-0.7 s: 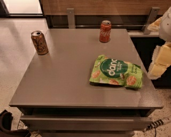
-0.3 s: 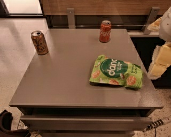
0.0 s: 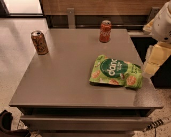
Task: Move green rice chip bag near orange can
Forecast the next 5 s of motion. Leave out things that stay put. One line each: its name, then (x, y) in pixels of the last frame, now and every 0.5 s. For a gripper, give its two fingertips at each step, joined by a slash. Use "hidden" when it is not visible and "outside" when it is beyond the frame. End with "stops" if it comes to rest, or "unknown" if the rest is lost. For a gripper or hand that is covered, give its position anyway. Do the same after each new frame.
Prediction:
green rice chip bag: (117, 73) (117, 73) (117, 73) (117, 73) (117, 73) (117, 74) (116, 74) (115, 71) (106, 61) (95, 52) (80, 53)
robot gripper: (146, 75)/(144, 29) (130, 78)/(130, 40) (120, 83)/(121, 50) (115, 86)/(116, 58) (113, 81)/(113, 63) (112, 79)/(112, 66) (111, 78)/(111, 66) (110, 75)/(109, 63) (103, 65)/(102, 52) (93, 56)/(91, 43) (79, 57)/(77, 44)

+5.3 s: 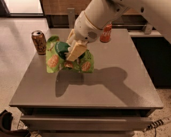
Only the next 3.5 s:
green rice chip bag: (69, 57) (56, 59) (48, 58) (44, 56) (42, 54) (38, 62) (34, 69) (32, 74)
robot gripper: (69, 60)/(66, 47) (56, 62)/(54, 49) (48, 61)/(46, 48) (44, 59)/(42, 46) (42, 58)/(41, 44) (43, 61)/(40, 39) (44, 64)/(39, 34) (45, 66)/(38, 30)

